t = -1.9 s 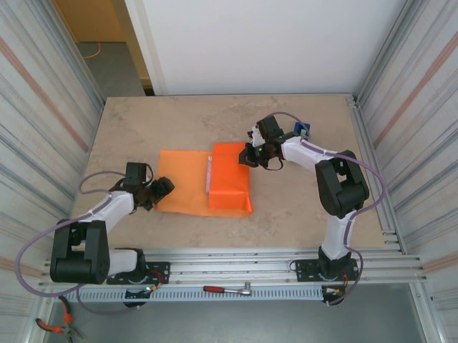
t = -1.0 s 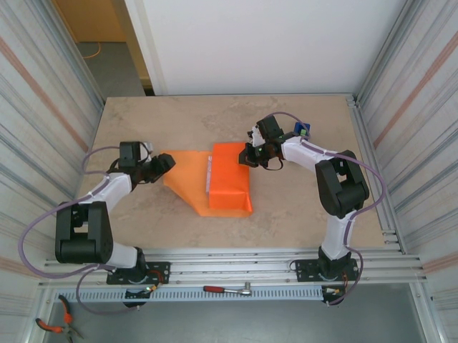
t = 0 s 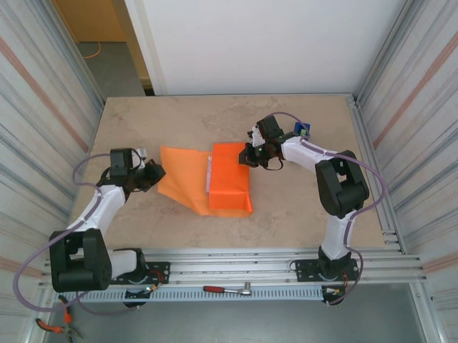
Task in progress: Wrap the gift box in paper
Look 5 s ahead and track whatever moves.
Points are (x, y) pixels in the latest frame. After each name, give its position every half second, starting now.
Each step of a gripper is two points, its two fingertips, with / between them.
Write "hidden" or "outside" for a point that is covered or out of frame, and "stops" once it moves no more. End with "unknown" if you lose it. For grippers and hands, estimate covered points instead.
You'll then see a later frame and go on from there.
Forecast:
orange wrapping paper: (208, 179) (217, 179) (226, 178) stops
robot's left gripper: (165, 172)/(165, 171) (194, 169)/(194, 169) (224, 172)/(225, 172) (239, 175)/(239, 175) (240, 181)/(240, 181) (241, 180)/(241, 180) (241, 180)/(242, 180) (241, 180)/(242, 180) (243, 176)/(250, 174) (211, 152)/(220, 147) (205, 172)/(217, 168)
robot's right gripper: (239, 162)/(239, 163) (239, 163)/(239, 163) (239, 163)/(239, 163) (239, 163)/(239, 163) (239, 163)/(239, 163) (243, 158)/(244, 158) (246, 145)/(257, 152) (238, 156)/(251, 164) (241, 162)/(249, 167) stops

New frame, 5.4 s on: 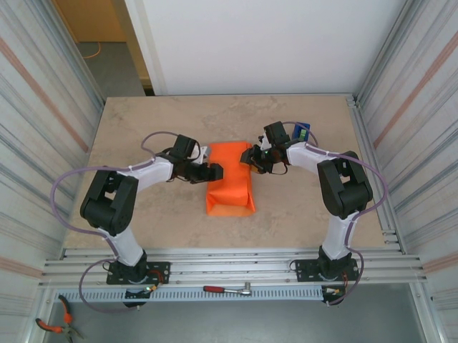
robot's right gripper: (241, 162)/(248, 167) (241, 162)/(248, 167) (241, 162)/(248, 167) (242, 160)/(250, 167) (285, 130)/(292, 140) (310, 134)/(314, 141) (302, 140)/(306, 146) (301, 144)/(302, 147) (301, 143)/(301, 144) (302, 141)/(302, 141) (299, 153)/(300, 153)

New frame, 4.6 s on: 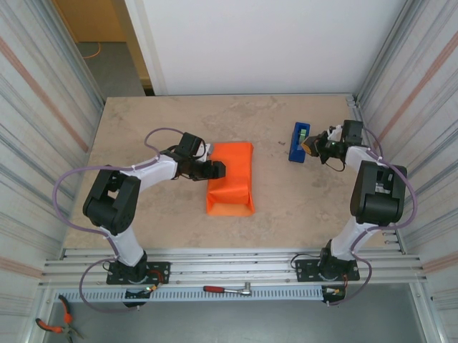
robot's right gripper: (302, 143)/(302, 144) (299, 155)/(299, 155) (298, 157)/(298, 157) (297, 156)/(297, 156) (296, 157)/(296, 157) (285, 163)/(285, 163) (251, 144)/(251, 144) (245, 159)/(246, 159) (246, 159)/(247, 159) stops

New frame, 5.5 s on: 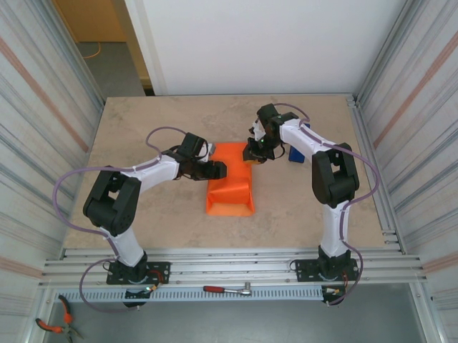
robot's right gripper: (245, 161)/(249, 162) (245, 160)/(250, 162) (244, 159)/(250, 162) (245, 158)/(252, 161) (248, 157)/(249, 158) (249, 162)/(249, 162) (253, 163)/(253, 163) (253, 166)/(253, 166) (252, 168)/(252, 169) (257, 168)/(258, 168) (246, 153)/(247, 153)

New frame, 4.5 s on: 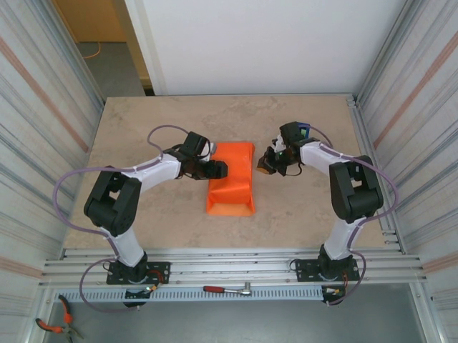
robot's left gripper: (212, 175)/(225, 174) (207, 171)/(224, 169) (197, 172)/(214, 166) (191, 188)/(207, 182) (192, 202)/(209, 199) (189, 201)/(207, 198) (195, 203)/(214, 201) (199, 195)/(219, 195) (197, 195)/(218, 195) (199, 194)/(215, 194) (202, 194)/(214, 193)
robot's right gripper: (257, 168)/(258, 168) (246, 153)/(246, 153) (242, 157)/(243, 157) (242, 155)/(249, 159) (241, 189)/(241, 189) (232, 198)/(233, 198) (236, 197)/(236, 198) (246, 188)/(259, 191) (252, 192)/(257, 194) (250, 195)/(250, 195) (248, 191)/(263, 195)

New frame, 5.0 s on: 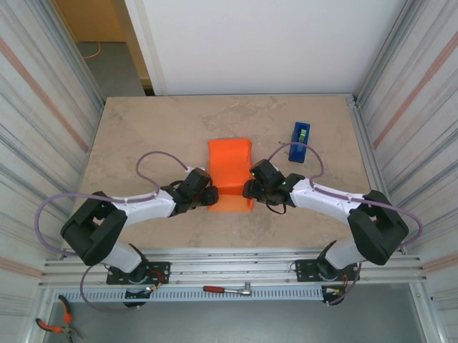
robot's left gripper: (202, 194)/(214, 193) (205, 199)/(215, 198) (208, 201)/(210, 201) (205, 198)/(216, 197) (194, 188)/(218, 187) (204, 194)/(220, 196) (208, 193)/(222, 194) (207, 195)/(221, 196) (207, 195)/(221, 196) (207, 194)/(223, 195) (198, 204)/(216, 202)
robot's right gripper: (248, 191)/(263, 195) (251, 199)/(255, 200) (245, 200)/(260, 203) (244, 196)/(267, 202) (242, 192)/(266, 197) (246, 193)/(266, 197) (244, 195)/(261, 198) (250, 199)/(255, 200) stops

